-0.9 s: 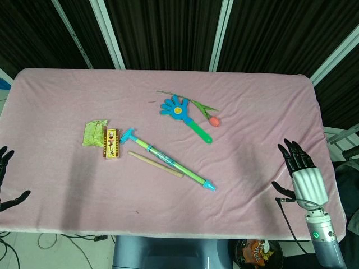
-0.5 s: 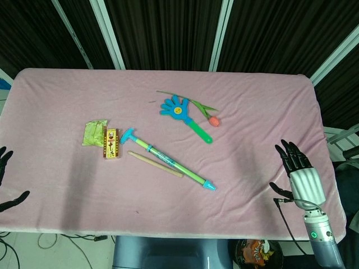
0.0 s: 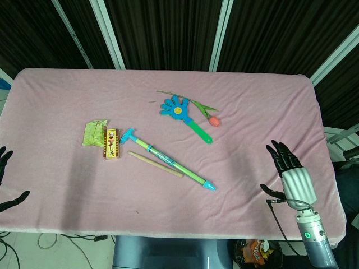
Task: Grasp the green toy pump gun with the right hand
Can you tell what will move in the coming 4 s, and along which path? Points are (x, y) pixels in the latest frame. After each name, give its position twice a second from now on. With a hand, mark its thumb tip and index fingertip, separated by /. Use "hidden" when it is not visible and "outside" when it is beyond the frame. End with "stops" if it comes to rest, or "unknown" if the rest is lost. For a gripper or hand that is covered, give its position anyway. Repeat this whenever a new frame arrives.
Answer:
green and blue toy pump gun: (168, 160) (168, 160) (168, 160) (168, 159) (169, 157) (169, 153) (168, 153) (168, 153) (175, 136)
right robot hand: (261, 185)/(266, 146) (215, 187)/(211, 156) (199, 186)/(193, 152) (191, 183)/(184, 149) (196, 175)/(191, 146) (195, 166)/(193, 154) (191, 165)/(190, 155) (189, 166)/(189, 156) (199, 155)/(199, 143)

